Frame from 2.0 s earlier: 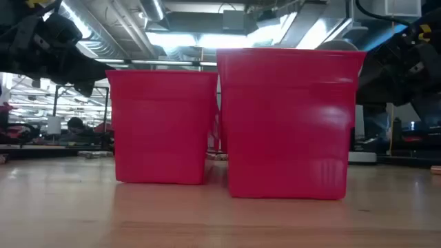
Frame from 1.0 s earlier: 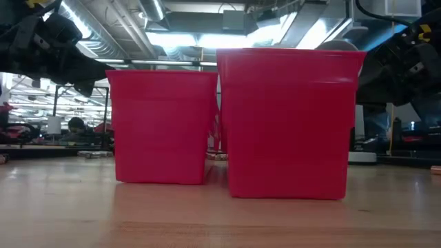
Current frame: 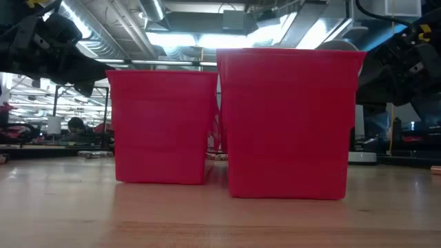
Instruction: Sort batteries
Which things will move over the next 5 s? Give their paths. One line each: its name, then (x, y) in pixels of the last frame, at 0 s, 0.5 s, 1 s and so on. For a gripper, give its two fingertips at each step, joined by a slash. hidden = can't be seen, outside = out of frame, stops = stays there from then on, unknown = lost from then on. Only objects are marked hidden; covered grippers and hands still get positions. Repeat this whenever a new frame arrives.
robot's left gripper: (115, 74)/(115, 74) (115, 74)/(115, 74) (116, 72)/(116, 72) (121, 66)/(121, 66) (127, 32)/(127, 32) (148, 46)/(148, 46) (140, 92)/(140, 92) (72, 122)/(72, 122) outside outside outside
robot's right gripper: (344, 101)/(343, 102) (344, 100)/(343, 101) (337, 73)/(337, 75) (331, 52)/(331, 54) (303, 36)/(303, 38) (273, 32)/(273, 34) (272, 32)/(272, 34) (275, 48)/(274, 49) (280, 62)/(279, 63) (279, 59)/(278, 59) (279, 58)/(278, 58)

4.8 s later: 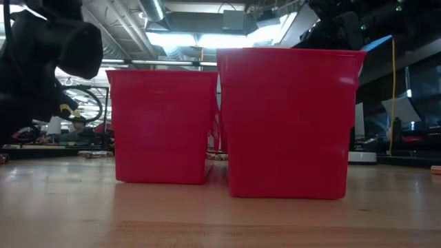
cylindrical battery: (1, 159) (2, 160) (4, 160) (13, 160) (58, 134) (172, 65) hidden hidden hidden hidden hidden
robot's left gripper: outside outside outside outside (63, 136)/(64, 136) (182, 62)/(184, 59) (187, 86)/(192, 79) (164, 55)/(168, 45) outside outside outside
robot's right gripper: (278, 56)/(277, 57) (278, 56)/(277, 56) (278, 55)/(277, 56) (278, 55)/(277, 56) (280, 60)/(279, 61) (281, 65)/(281, 65) (284, 70)/(283, 70) stops

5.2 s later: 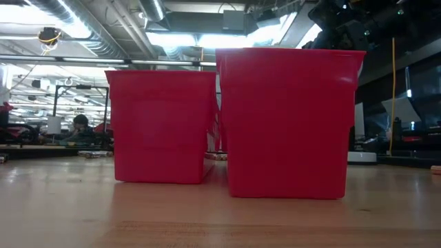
robot's left gripper: outside outside outside outside (35, 86)/(36, 84) (186, 77)/(187, 75) (195, 111)/(197, 109) (195, 113)/(198, 108) (163, 76)/(166, 68) outside outside
robot's right gripper: (284, 70)/(283, 70) (284, 70)/(283, 70) (284, 70)/(283, 70) (284, 69)/(283, 70) (284, 70)/(283, 70) (285, 72)/(284, 72) (285, 77)/(285, 77) (282, 70)/(281, 70) (277, 58)/(276, 58) stops

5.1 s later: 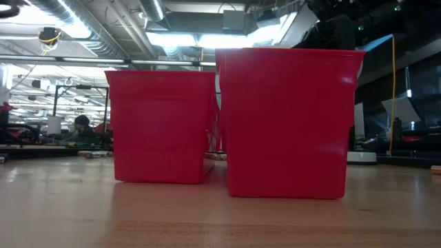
robot's left gripper: outside outside outside outside (7, 120)/(3, 120) (164, 65)/(164, 65) (211, 66)/(212, 66) (201, 82)/(208, 80) (99, 76)/(101, 76) outside outside
robot's right gripper: (277, 58)/(276, 58) (277, 58)/(276, 58) (277, 58)/(276, 58) (277, 58)/(276, 58) (276, 57)/(276, 57) (276, 55)/(275, 55) (276, 55)/(275, 56) (276, 56)/(276, 56) (277, 58)/(276, 58) (276, 59)/(276, 59) (261, 70)/(261, 70)

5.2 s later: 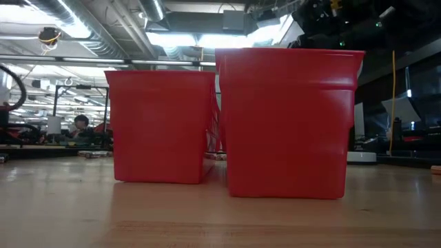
cylindrical battery: hidden hidden hidden hidden hidden (110, 48) (187, 62) hidden hidden hidden hidden
robot's left gripper: outside outside outside outside outside (119, 49)/(120, 46) (192, 74)/(194, 72) (192, 118)/(195, 115) (185, 91)/(189, 85) (50, 89)/(46, 88) outside
robot's right gripper: (259, 70)/(259, 70) (259, 69)/(259, 69) (258, 59)/(257, 59) (276, 47)/(276, 48) (281, 54)/(281, 55) (287, 75)/(287, 76) (295, 91)/(295, 92) (289, 85)/(289, 85) (289, 85)/(289, 85) (288, 84)/(288, 84) (285, 81)/(285, 82)

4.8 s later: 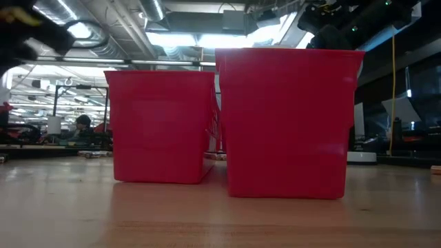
robot's left gripper: outside outside outside outside (64, 82)/(63, 79) (226, 17)/(227, 14) (271, 80)/(273, 78) (268, 86)/(272, 81) (175, 37)/(171, 25) outside outside
robot's right gripper: (285, 81)/(285, 81) (285, 81)/(285, 81) (285, 81)/(285, 81) (285, 81)/(285, 81) (285, 81)/(285, 81) (282, 77)/(282, 77) (282, 77)/(282, 77) (288, 84)/(287, 84) (288, 85)/(289, 86) (283, 80)/(283, 82) (263, 48)/(263, 50)

